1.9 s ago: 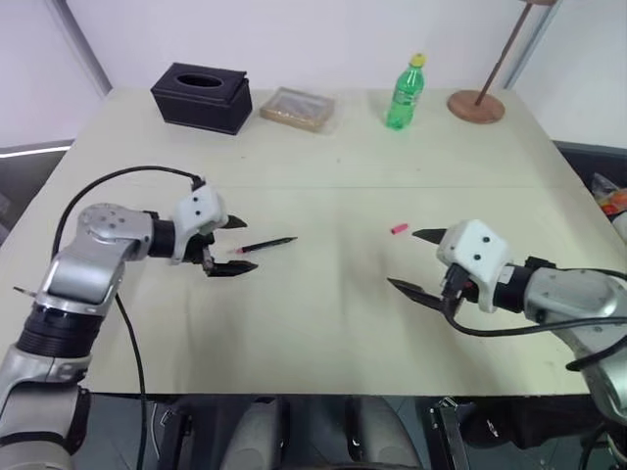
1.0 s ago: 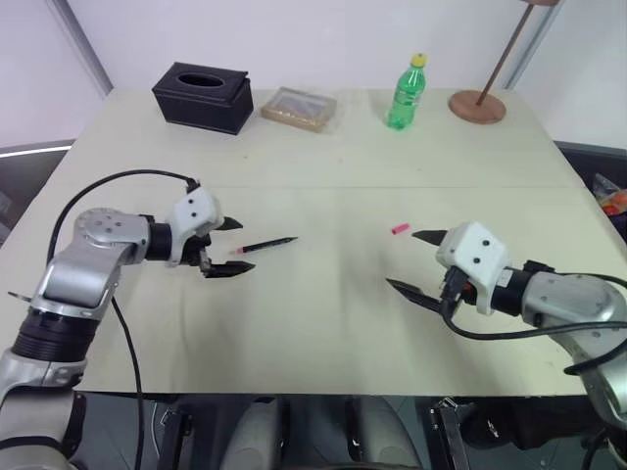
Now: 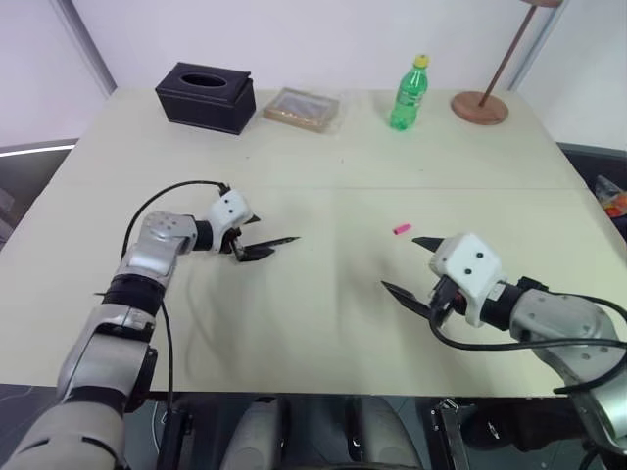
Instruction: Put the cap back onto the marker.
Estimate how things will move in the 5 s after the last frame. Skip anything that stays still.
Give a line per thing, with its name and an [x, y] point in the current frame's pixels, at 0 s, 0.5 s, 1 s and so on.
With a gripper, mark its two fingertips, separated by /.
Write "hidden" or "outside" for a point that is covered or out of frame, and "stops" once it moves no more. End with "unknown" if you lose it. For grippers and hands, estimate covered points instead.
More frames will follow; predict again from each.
black marker: [265, 245] [269, 243] [273, 241] [280, 238] [276, 237] [271, 237] [269, 236] [268, 234] [272, 223] [304, 220] [316, 219]
pink marker cap: [399, 229] [399, 229] [399, 229] [399, 229] [399, 229] [399, 229] [397, 228] [396, 227] [396, 229] [385, 222] [381, 225]
left gripper: [262, 219]/[276, 251] [268, 226]/[278, 248] [275, 232]/[280, 245] [285, 234]/[286, 240] [281, 234]/[282, 239] [276, 233]/[277, 239] [274, 232]/[276, 238] [273, 230]/[275, 235] [277, 220]/[278, 226] [308, 217]/[308, 223] [319, 216]/[319, 222]
right gripper: [411, 240]/[381, 281] [414, 232]/[386, 273] [416, 225]/[392, 264] [419, 219]/[401, 258] [410, 215]/[396, 251] [401, 211]/[392, 245] [399, 215]/[393, 240] [398, 220]/[394, 234] [398, 226]/[395, 233] [386, 218]/[384, 227] [381, 221]/[379, 230]

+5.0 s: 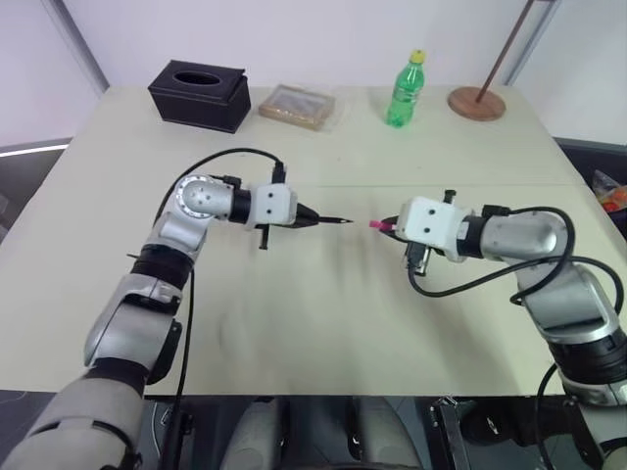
black marker: [316, 219] [323, 221] [326, 221] [327, 221] [330, 223] [328, 222] [328, 226] stops
pink marker cap: [381, 225] [376, 228] [374, 228] [373, 226] [369, 228] [366, 227] [365, 230] [364, 232] [361, 230] stops
left gripper: [319, 216]/[319, 222] [326, 218]/[325, 224] [329, 218]/[328, 225] [330, 218]/[329, 225] [332, 220]/[331, 227] [331, 219]/[330, 226] [333, 223]/[331, 229] stops
right gripper: [381, 221]/[379, 230] [377, 224]/[375, 233] [375, 224]/[373, 233] [373, 222]/[372, 231] [370, 224]/[368, 233] [367, 223]/[365, 232] [367, 226]/[364, 235] [365, 228]/[363, 236] stops

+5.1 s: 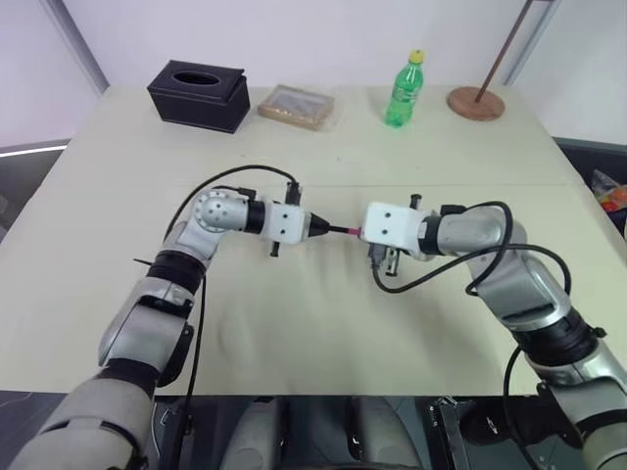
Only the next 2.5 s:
black marker: [326, 228] [344, 232] [321, 235] [293, 227] [258, 241] [233, 263]
pink marker cap: [358, 232] [374, 237] [352, 238] [318, 215] [275, 219] [245, 239]
left gripper: [330, 224]/[329, 232] [350, 230]/[348, 236] [325, 233]/[324, 239] [294, 225]/[296, 231] [257, 238]/[263, 243] [232, 261]/[239, 264]
right gripper: [361, 228]/[359, 237] [355, 218]/[350, 246] [378, 221]/[371, 251] [385, 232]/[373, 259] [381, 237]/[368, 265] [376, 242]/[364, 269]

